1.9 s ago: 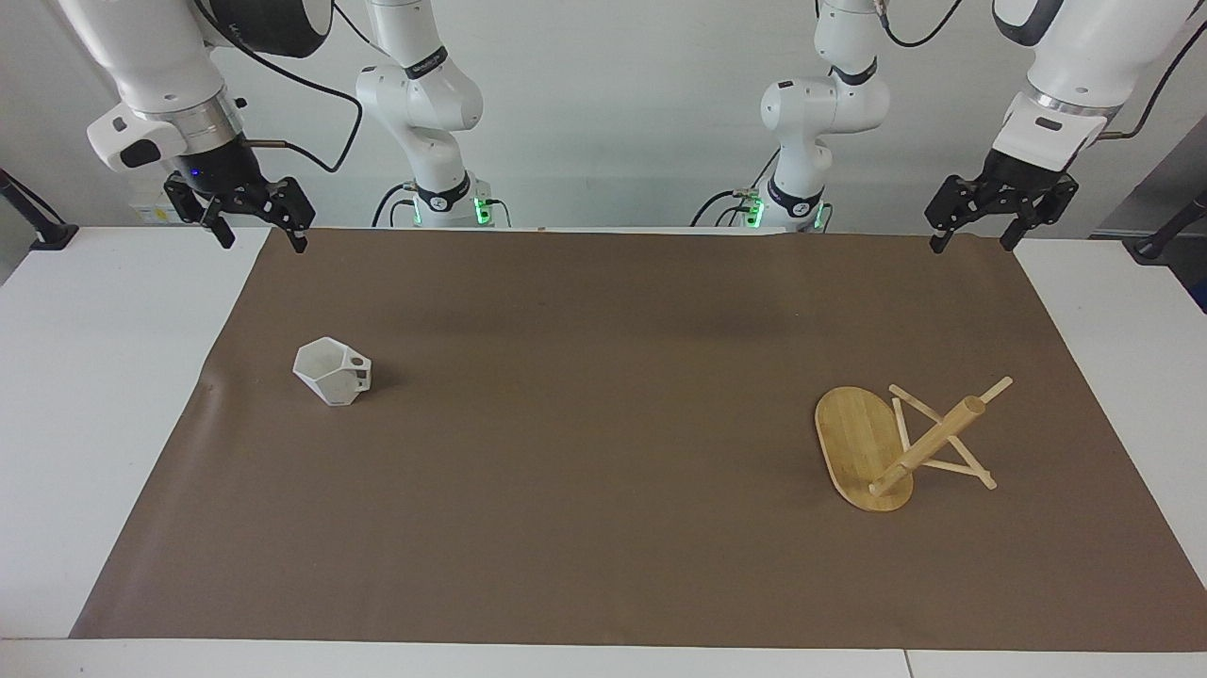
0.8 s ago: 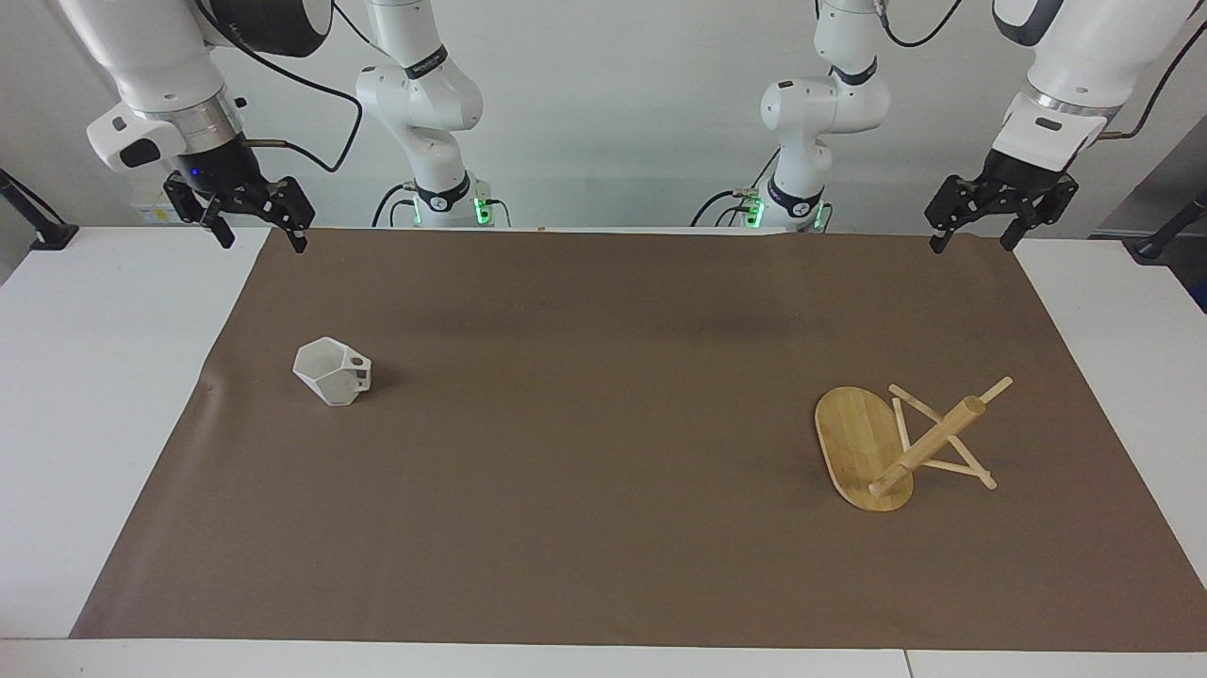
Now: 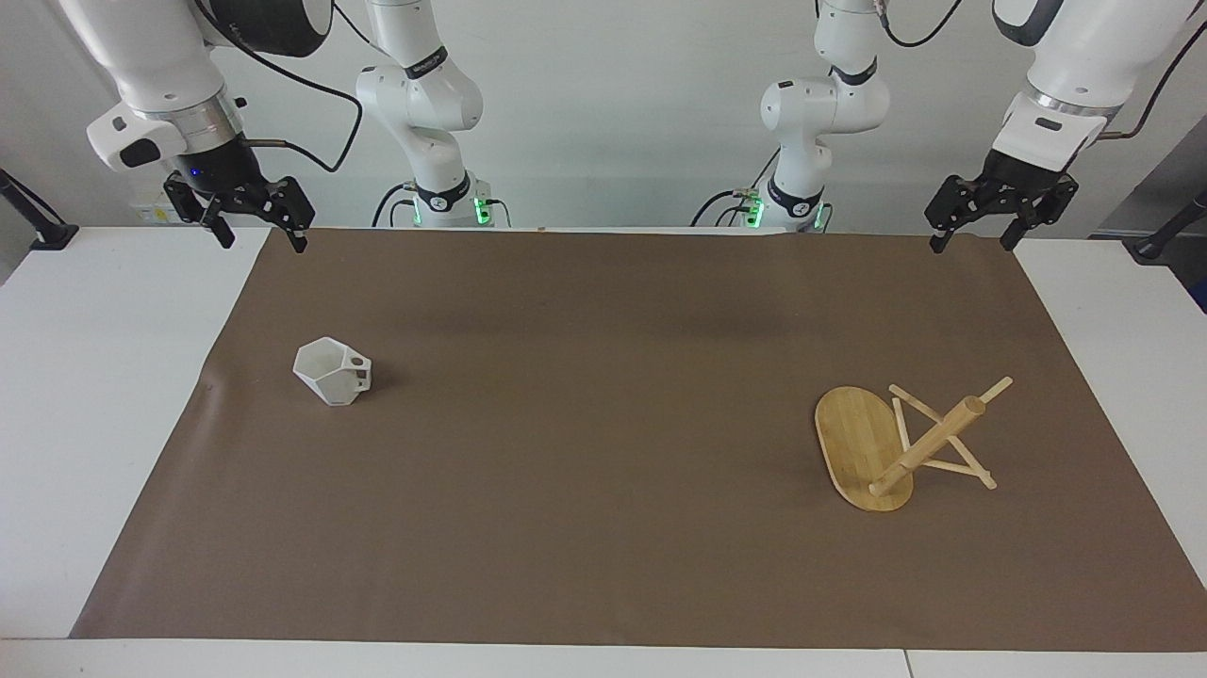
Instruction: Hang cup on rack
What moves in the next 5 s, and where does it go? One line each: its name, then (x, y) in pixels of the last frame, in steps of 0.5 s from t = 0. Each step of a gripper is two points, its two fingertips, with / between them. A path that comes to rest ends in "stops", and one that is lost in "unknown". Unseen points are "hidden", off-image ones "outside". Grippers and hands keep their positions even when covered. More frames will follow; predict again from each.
robot's right gripper: (231, 244)/(299, 248) (231, 244)/(299, 248) (232, 244)/(299, 248) (232, 244)/(299, 248) (231, 244)/(299, 248) (231, 257)/(299, 261) (242, 281)/(308, 286) (255, 310)/(315, 315) (266, 340)/(321, 345) (274, 347)/(328, 350) (269, 355)/(323, 357)

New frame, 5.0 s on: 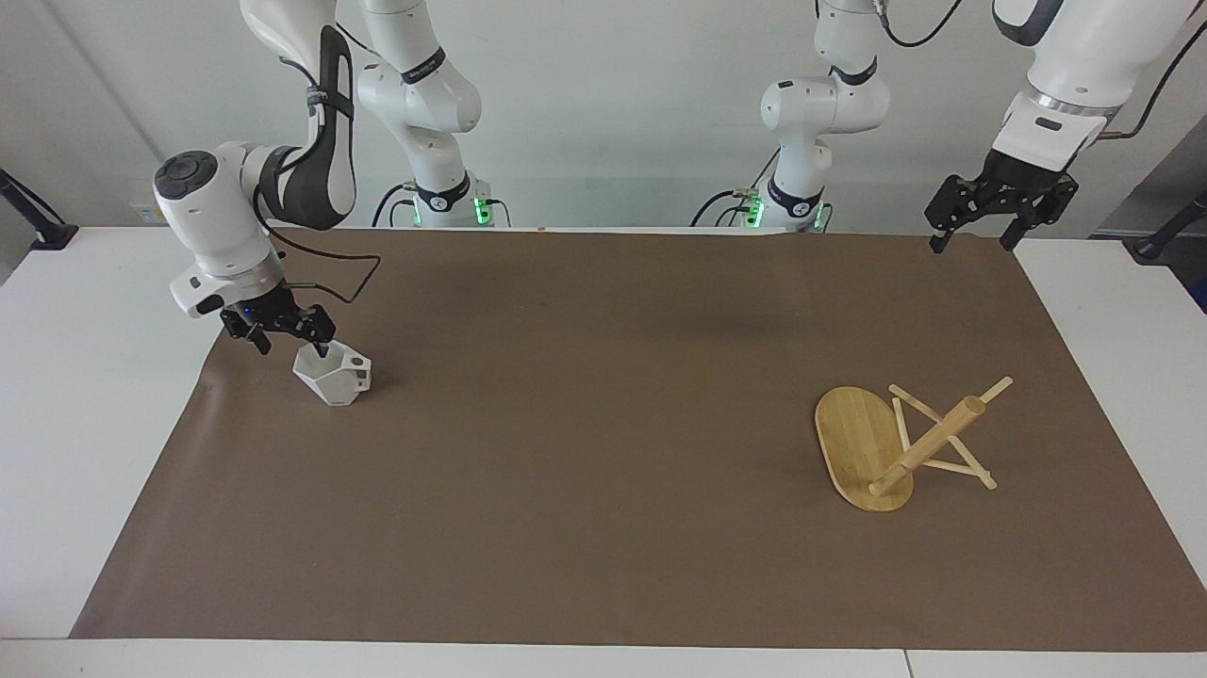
white faceted cup: (334, 371) (334, 371) (334, 371) (329, 369) (330, 366) (330, 359) (327, 356) (318, 347) (312, 332) (335, 300) (370, 276)
robot's left gripper: (940, 247)/(1006, 244) (940, 247)/(1006, 244) (940, 247)/(1006, 244) (939, 247)/(1005, 244) (937, 246)/(1003, 242) (943, 246)/(1008, 242) (926, 245)/(991, 244) (925, 246)/(990, 244) (908, 240)/(971, 238) (836, 228)/(881, 211) (791, 228)/(826, 205)
robot's right gripper: (269, 355)/(323, 357) (270, 362)/(321, 365) (278, 363)/(319, 365) (296, 360)/(318, 361) (308, 358)/(312, 358) (305, 353)/(309, 353) (298, 348)/(301, 348) (288, 336)/(292, 336) (281, 326)/(285, 326) (306, 292)/(310, 292) (353, 264)/(357, 263)

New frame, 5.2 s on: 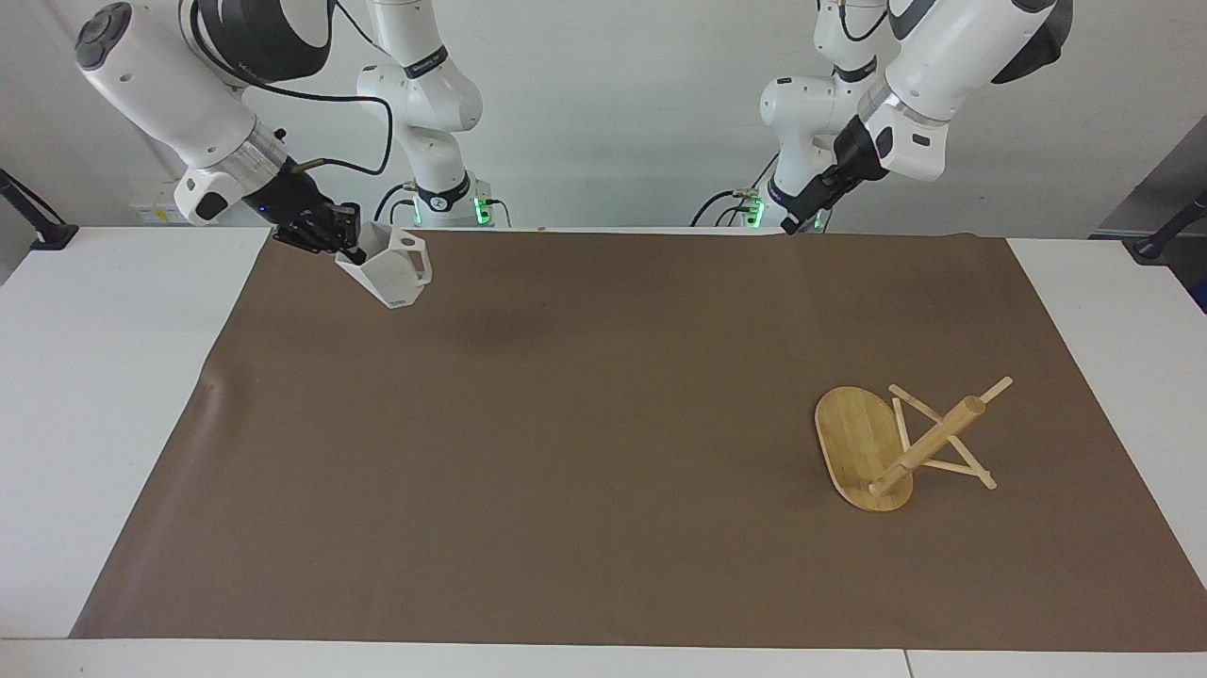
white faceted cup: (387, 266) (441, 251) (542, 208) (617, 205) (639, 215) (644, 212) (660, 205) (660, 205) (661, 205) (668, 206) (680, 211)
robot's left gripper: (778, 223)/(803, 196) (770, 231)/(777, 198) (738, 261)/(734, 218) (691, 250)/(688, 202) (703, 259)/(695, 208) (721, 277)/(704, 224) (697, 269)/(684, 216) (681, 261)/(672, 210) (672, 251)/(668, 211) (669, 247)/(665, 207) (696, 249)/(694, 210)
robot's right gripper: (377, 258)/(381, 257) (458, 240)/(461, 238) (537, 203)/(540, 202) (595, 211)/(598, 209) (610, 219)/(613, 217) (627, 212)/(630, 210) (630, 210)/(633, 208) (630, 211)/(633, 209) (630, 211)/(633, 209) (621, 214)/(645, 201) (606, 215)/(651, 188)

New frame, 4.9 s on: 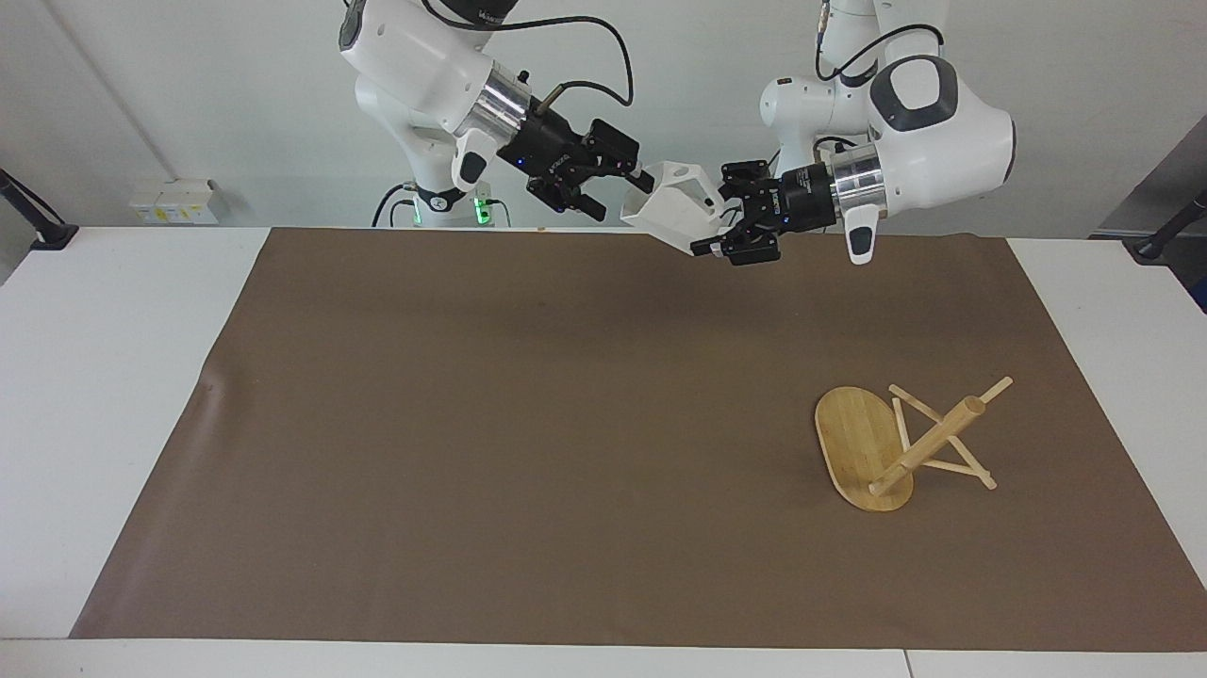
white faceted cup: (675, 207) (712, 240) (741, 273) (753, 293) (784, 337) (819, 371) (826, 384) (843, 393) (867, 404) (881, 411) (891, 418)
robot's left gripper: (690, 247)/(688, 208) (736, 274)/(729, 233) (774, 305)/(760, 265) (794, 321)/(773, 282) (821, 343)/(789, 309) (855, 371)/(816, 343) (870, 385)/(828, 360) (882, 389)/(838, 367) (893, 393)/(848, 374) (902, 398)/(858, 382) (907, 403)/(864, 389)
robot's right gripper: (606, 215)/(651, 188) (602, 217)/(646, 190) (569, 236)/(616, 215) (512, 267)/(570, 245) (444, 289)/(506, 262) (391, 294)/(453, 267) (369, 286)/(434, 262) (343, 274)/(409, 258) (314, 260)/(383, 254) (273, 257)/(341, 255) (255, 255)/(322, 254)

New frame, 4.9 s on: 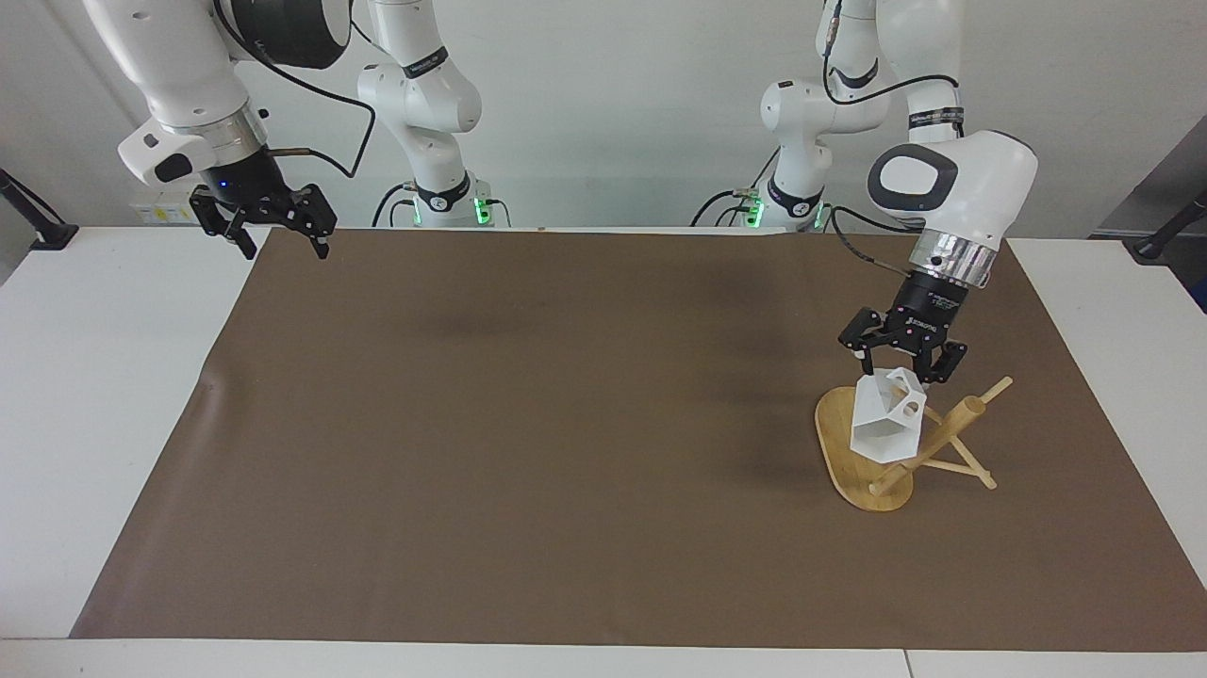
robot's left gripper: (906, 402)/(862, 387) (910, 405)/(867, 392) (925, 403)/(869, 386) (936, 391)/(882, 372) (955, 359)/(896, 337) (964, 350)/(903, 320) (991, 344)/(938, 306) (1024, 330)/(980, 293) (993, 324)/(991, 289) (952, 313)/(992, 292) (925, 288)/(983, 279)

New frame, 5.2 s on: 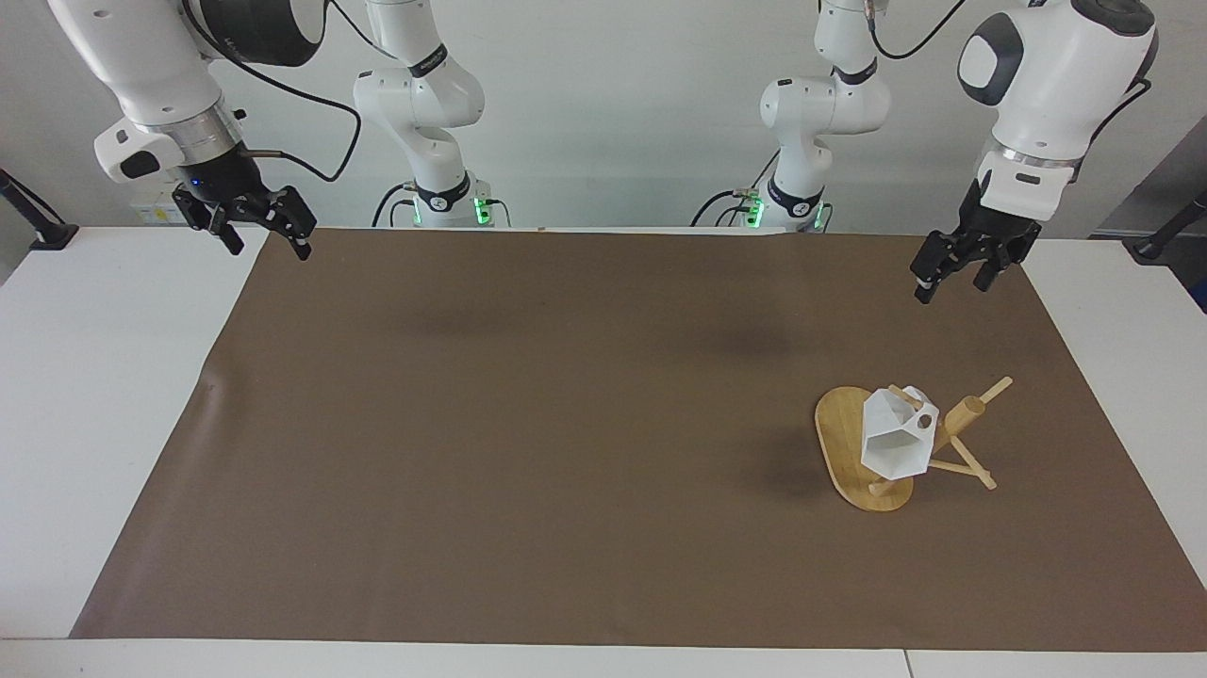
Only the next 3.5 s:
robot's left gripper: (928, 272)/(990, 265) (916, 250)/(983, 248) (908, 248)/(973, 246) (888, 248)/(952, 247) stops

